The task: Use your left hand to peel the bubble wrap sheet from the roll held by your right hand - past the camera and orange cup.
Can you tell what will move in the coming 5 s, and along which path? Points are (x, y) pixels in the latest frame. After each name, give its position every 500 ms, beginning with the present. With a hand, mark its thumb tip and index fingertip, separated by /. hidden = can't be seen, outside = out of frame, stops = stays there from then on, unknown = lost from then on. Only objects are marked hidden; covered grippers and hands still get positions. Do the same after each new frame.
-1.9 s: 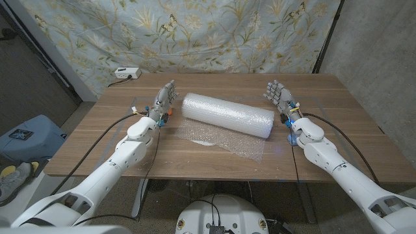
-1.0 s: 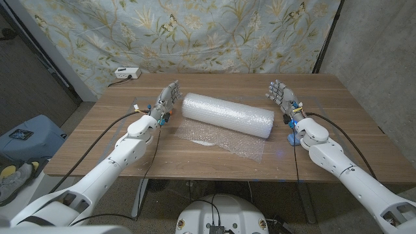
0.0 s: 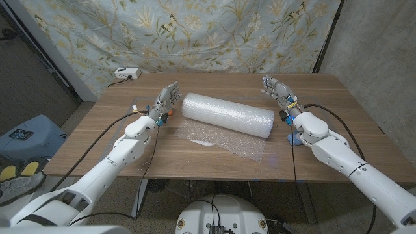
right robot hand: (261, 91)/(263, 78) (259, 88)/(259, 76) (249, 86)/(252, 75) (238, 83)/(244, 74) (228, 80)/(236, 73) (225, 86)/(231, 77) (220, 92)/(227, 81) (213, 100)/(224, 84) (211, 106)/(222, 87) (212, 111)/(223, 91) (212, 114)/(223, 93)

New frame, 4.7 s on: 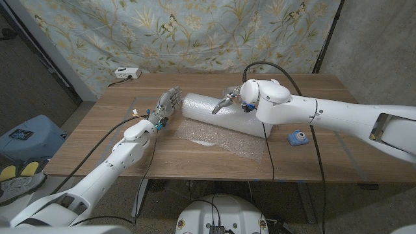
robot's right hand: (217, 102) (217, 105) (217, 106) (214, 106) (211, 106) (216, 109) (219, 111) (222, 114) (222, 114) (223, 114) (226, 111)

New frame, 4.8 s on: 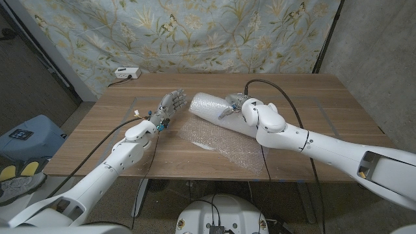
bubble wrap roll: (230, 129) (231, 125) (232, 121) (233, 117) (233, 113) (233, 109) (234, 102) (235, 97) (236, 92) (236, 89) (237, 86)
left robot hand: (179, 95)/(183, 89) (180, 95)/(185, 90) (182, 95)/(187, 91) (184, 95)/(189, 90) (187, 93)/(193, 89) (191, 91)/(197, 87) (196, 88)/(202, 84) (198, 89)/(205, 85) (201, 89)/(208, 86) (204, 88)/(212, 85) (211, 86)/(218, 85)
right robot hand: (218, 118)/(226, 100) (221, 114)/(229, 96) (223, 110)/(232, 92) (225, 106)/(234, 88) (224, 102)/(234, 85) (224, 98)/(235, 81) (226, 92)/(237, 76) (229, 87)/(240, 71) (232, 81)/(243, 66) (231, 77)/(244, 63) (230, 75)/(243, 62)

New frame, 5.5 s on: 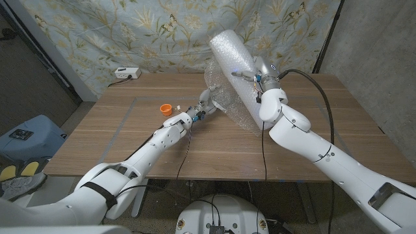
bubble wrap roll: (239, 83) (237, 81) (237, 82) (237, 83) (239, 86) (243, 90) (244, 90) (243, 91) stops
left robot hand: (216, 87)/(222, 86) (221, 91)/(226, 90) (223, 94)/(228, 92) (224, 96)/(229, 95) (223, 96)/(228, 96) (225, 95)/(229, 96) (225, 96)/(228, 96) (224, 94)/(227, 95) (223, 93)/(226, 94) stops
right robot hand: (231, 73)/(245, 60) (233, 71)/(246, 58) (233, 71)/(246, 57) (233, 72)/(246, 58) (233, 73)/(248, 60) (237, 74)/(253, 63) (241, 75)/(257, 64) (245, 74)/(259, 65) (250, 73)/(260, 66) (254, 72)/(262, 67) (257, 72)/(263, 68)

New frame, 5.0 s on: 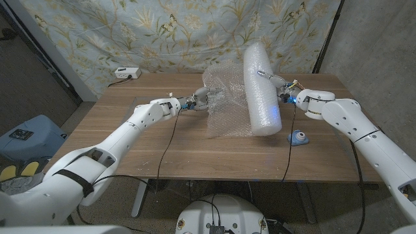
bubble wrap roll: (244, 94) (242, 96) (240, 98) (238, 100) (237, 101) (235, 101) (233, 101) stops
left robot hand: (222, 90)/(224, 91) (217, 88)/(220, 89) (214, 87)/(218, 89) (212, 87)/(216, 88) (210, 86)/(214, 88) (208, 86)/(212, 88) (206, 86)/(210, 88) (203, 86)/(207, 87) (201, 86)/(205, 87) (198, 86)/(202, 86) (197, 86)/(201, 87)
right robot hand: (257, 72)/(263, 68) (261, 72)/(263, 71) (261, 75)/(262, 74) (261, 77)/(262, 76) (260, 77)/(261, 77) (260, 76)/(260, 77) stops

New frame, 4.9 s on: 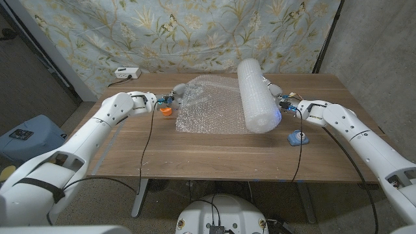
left robot hand: (197, 86)/(201, 87) (196, 86)/(200, 86) (196, 85)/(200, 86) (195, 85)/(200, 86) (192, 84)/(197, 85) (189, 83)/(194, 85) (186, 83)/(192, 84) (184, 82)/(190, 83) (182, 79)/(188, 81) (178, 77)/(184, 79) (174, 77)/(180, 79)
right robot hand: (261, 75)/(257, 78) (263, 77)/(259, 79) (266, 78)/(261, 79) (267, 78)/(263, 80) stops

